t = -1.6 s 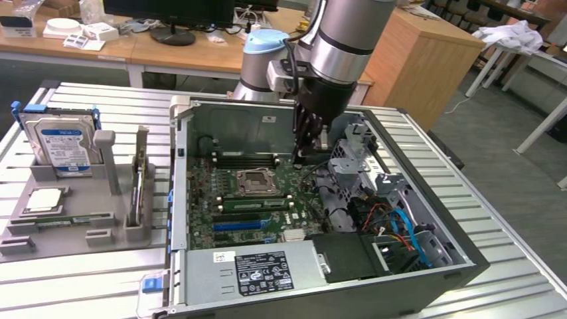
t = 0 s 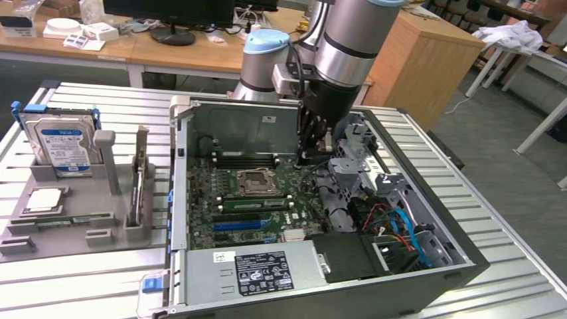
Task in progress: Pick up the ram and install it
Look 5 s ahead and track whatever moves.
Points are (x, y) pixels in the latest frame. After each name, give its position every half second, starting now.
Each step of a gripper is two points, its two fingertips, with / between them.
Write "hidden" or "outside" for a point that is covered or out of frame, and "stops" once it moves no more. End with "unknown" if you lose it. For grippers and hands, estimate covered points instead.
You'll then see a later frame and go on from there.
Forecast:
gripper: (300, 163)/(300, 163) (300, 165)/(300, 165) (299, 166)/(299, 166) (299, 168)/(299, 168) (298, 170)/(298, 170) (298, 172)/(298, 173) stops

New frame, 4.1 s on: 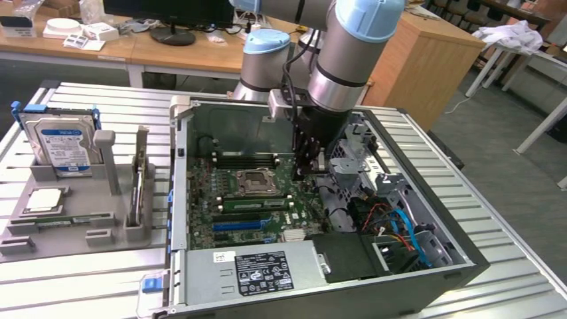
gripper: (296, 178)/(296, 179) (295, 176)/(295, 177) (294, 175)/(294, 175) (294, 176)/(294, 176) (294, 178)/(294, 178) (293, 180)/(293, 180) (292, 183)/(292, 183) (291, 185)/(291, 185) stops

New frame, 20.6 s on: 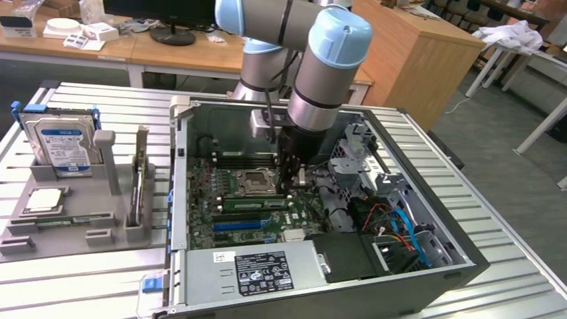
gripper: (281, 192)/(281, 192) (275, 192)/(275, 192) (269, 192)/(269, 192) (263, 192)/(263, 193) (258, 193)/(258, 193) (254, 193)/(254, 193) (250, 193)/(250, 193) stops

